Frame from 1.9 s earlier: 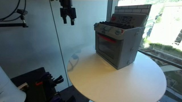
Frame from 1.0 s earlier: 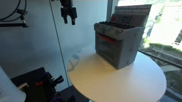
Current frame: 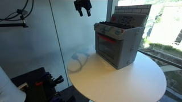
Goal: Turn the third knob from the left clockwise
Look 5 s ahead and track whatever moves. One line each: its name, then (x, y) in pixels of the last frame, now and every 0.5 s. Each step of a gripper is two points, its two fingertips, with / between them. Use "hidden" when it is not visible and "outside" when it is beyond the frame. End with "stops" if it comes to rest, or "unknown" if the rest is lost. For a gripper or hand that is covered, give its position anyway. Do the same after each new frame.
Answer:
gripper: (89, 16)/(82, 16) (96, 15)/(90, 15) (98, 15)/(92, 15) (99, 15)/(93, 15) (101, 18)/(95, 16) (105, 21)/(99, 19) (107, 25)/(101, 22) (107, 27)/(101, 24) (108, 27)/(102, 24) (108, 28)/(103, 25) (109, 28)/(104, 25)

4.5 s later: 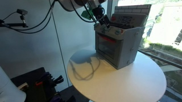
gripper: (109, 28)/(103, 25) (109, 28)/(104, 25) (108, 27)/(104, 25) (108, 28)/(104, 26) (108, 28)/(105, 26) (107, 27)/(107, 27) (109, 28)/(107, 27) (111, 28)/(105, 25) (110, 28)/(105, 25) (110, 28)/(105, 25) (109, 28)/(107, 27)

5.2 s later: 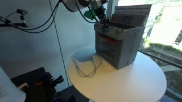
gripper: (108, 28)/(107, 27) (108, 27)/(107, 27) (108, 27)/(107, 27) (108, 27)/(107, 27) (108, 28)/(107, 27) (107, 28)/(108, 27) (110, 24)/(110, 19) (104, 24)/(104, 17) (98, 22)/(97, 17) (91, 23)/(89, 19) (82, 24)/(80, 21)

